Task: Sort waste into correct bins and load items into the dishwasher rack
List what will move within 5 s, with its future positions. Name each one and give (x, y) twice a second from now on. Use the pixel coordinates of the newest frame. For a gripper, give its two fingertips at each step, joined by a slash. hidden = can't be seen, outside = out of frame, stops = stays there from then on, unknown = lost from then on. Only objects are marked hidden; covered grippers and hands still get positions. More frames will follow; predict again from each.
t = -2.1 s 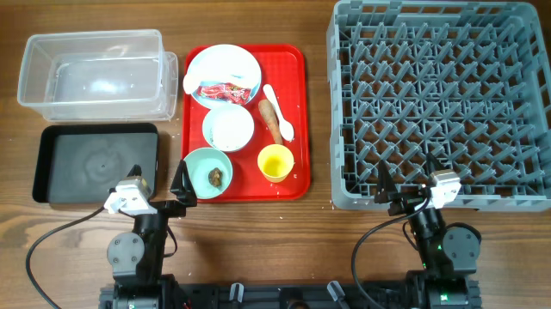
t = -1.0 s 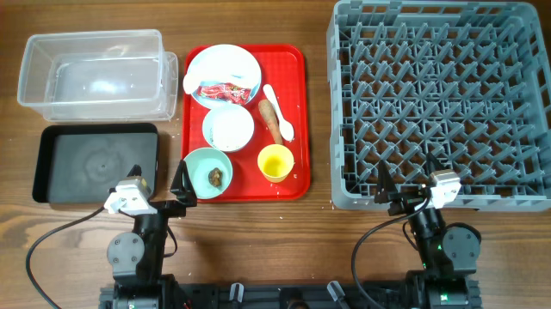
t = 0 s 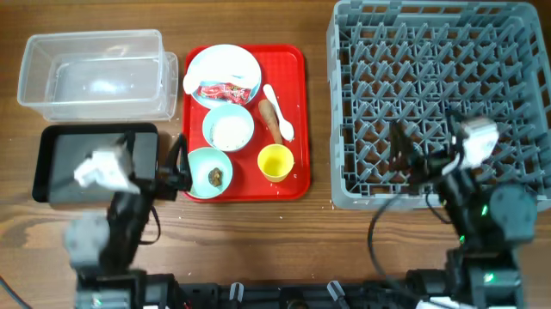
crumpled white napkin: (219, 78) (219, 78) (222, 78) (233, 81) (236, 64) (264, 31) (344, 56) (318, 82) (204, 81) (135, 81) (135, 81)
red candy wrapper: (225, 92) (225, 92) (225, 92) (225, 96) (211, 106) (187, 123) (181, 123) stops
robot's left gripper: (134, 132)/(183, 136) (179, 54)/(222, 46) (208, 78)/(240, 60) (218, 90)/(243, 77) (225, 90)/(225, 90) (263, 22)/(263, 22) (357, 56)/(357, 56) (272, 67)/(272, 67) (130, 62)/(142, 55) (146, 110)/(181, 85) (178, 136)/(196, 122)
robot's right gripper: (393, 120)/(444, 107) (371, 90)/(414, 81) (364, 98)/(401, 99) (364, 98)/(401, 99) (364, 99)/(400, 100) (364, 99)/(400, 100) (431, 84)/(474, 91) (429, 94)/(465, 106) (394, 94)/(425, 102) stops

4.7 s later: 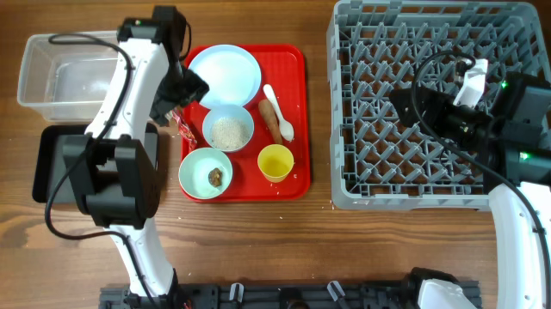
red candy wrapper: (181, 123) (184, 127) (183, 110) (111, 73) (90, 83) (90, 83) hidden hidden hidden hidden (90, 83)
light blue bowl: (228, 128) (228, 128) (228, 128) (228, 128) (228, 128) (228, 128) (191, 130) (153, 132) (115, 134) (109, 130) (103, 126)
white rice: (229, 132) (229, 132) (229, 132) (229, 132) (229, 132) (229, 132) (191, 134) (153, 137) (114, 139) (112, 152) (109, 164)
robot's left gripper: (169, 125)/(197, 104) (183, 132)/(192, 125) (183, 101)/(183, 101) (108, 51)/(137, 34) (161, 71)/(198, 60) (242, 117)/(263, 115) (252, 135)/(254, 135) (249, 109)/(249, 109) (137, 114)/(137, 114) (106, 113)/(106, 113) (85, 110)/(85, 110)

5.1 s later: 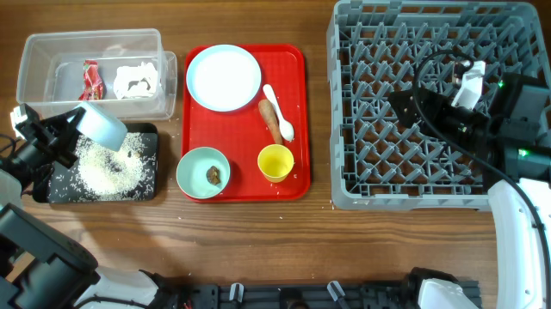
light blue bowl: (102, 125) (166, 122) (231, 118) (232, 124) (232, 130) stops
mint green bowl: (203, 173) (203, 173) (203, 173) (203, 173) (203, 173) (180, 148) (133, 135) (141, 141) (171, 152) (190, 162) (203, 171)
brown food scrap: (213, 175) (213, 175) (213, 175) hidden hidden hidden hidden hidden hidden hidden (123, 162)
robot's left gripper: (85, 110)/(85, 110) (171, 81)/(171, 81) (253, 125)/(253, 125) (223, 141)/(248, 140) (231, 176)/(234, 176) (223, 136)/(223, 136) (127, 117)/(127, 117) (108, 119)/(108, 119) (178, 122)/(178, 122) (224, 163)/(225, 163) (243, 139)/(265, 137)

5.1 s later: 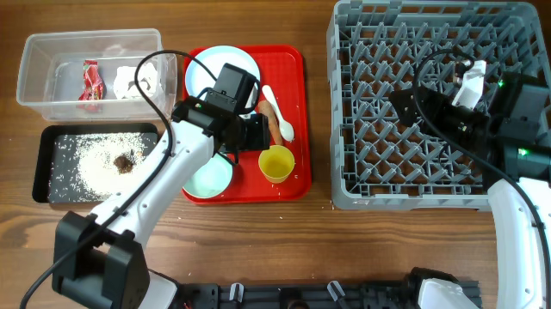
yellow cup: (276, 164) (276, 143) (276, 102) (285, 86) (305, 82) (326, 77) (348, 99) (365, 144) (369, 173) (364, 179) (362, 179)
robot's left gripper: (247, 141)/(269, 139) (266, 158)/(267, 158) (259, 94)/(259, 94) (271, 98)/(271, 98) (276, 100)/(276, 100) (278, 106)/(281, 100) (237, 112)/(254, 107) (212, 111)/(233, 106) (211, 111)/(233, 106) (208, 111)/(235, 106) (206, 124)/(237, 117)
robot's right gripper: (392, 96)/(422, 106) (392, 95)/(423, 106) (343, 94)/(366, 80) (300, 111)/(303, 78) (291, 110)/(292, 89) (315, 97)/(317, 79) (361, 100)/(382, 104) (376, 144)/(404, 150) (361, 167)/(389, 171) (348, 125)/(386, 132) (299, 94)/(335, 95)

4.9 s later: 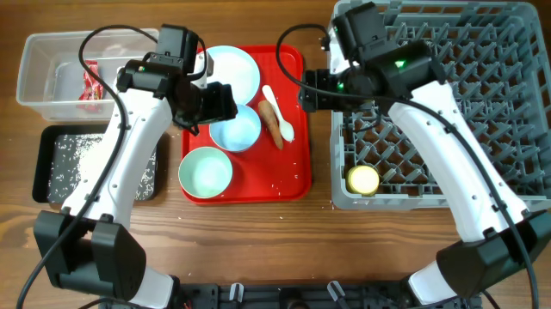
mint green bowl: (206, 173) (206, 173) (206, 173) (206, 173) (206, 173) (206, 173) (205, 175) (215, 173) (288, 96) hidden (387, 21)
robot's left gripper: (206, 118)/(236, 112) (217, 151)/(246, 144) (199, 139)/(225, 131) (147, 130)/(177, 111) (131, 141)/(163, 121) stops
robot's right gripper: (300, 97)/(335, 97) (298, 91)/(334, 92) (297, 89)/(333, 89) (255, 121)/(289, 116) (227, 182)/(244, 176) (222, 176)/(234, 173) (229, 175)/(231, 174) (239, 174)/(240, 174) (324, 95)/(325, 95) outside (401, 7)/(401, 7)

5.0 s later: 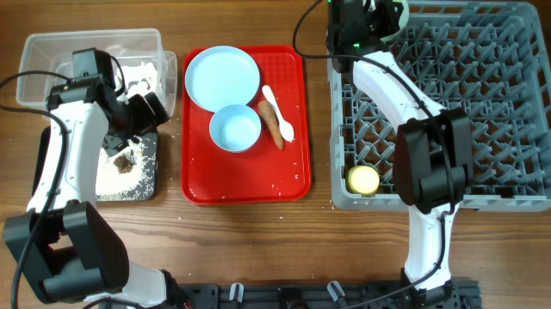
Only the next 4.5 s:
light blue bowl: (235, 128) (235, 128) (235, 128) (235, 128) (237, 131) (270, 121) (325, 102) (379, 83) (372, 101) hidden
mint green bowl: (387, 21) (371, 38) (358, 49) stops
robot's right gripper: (401, 7)/(401, 7) (368, 33)/(393, 15) (322, 51)/(359, 31) (248, 111)/(275, 115) (260, 139)/(261, 139) (310, 97)/(310, 97) (417, 42)/(418, 42) (398, 69)/(398, 69) (356, 100)/(368, 80) (321, 81)/(347, 62)

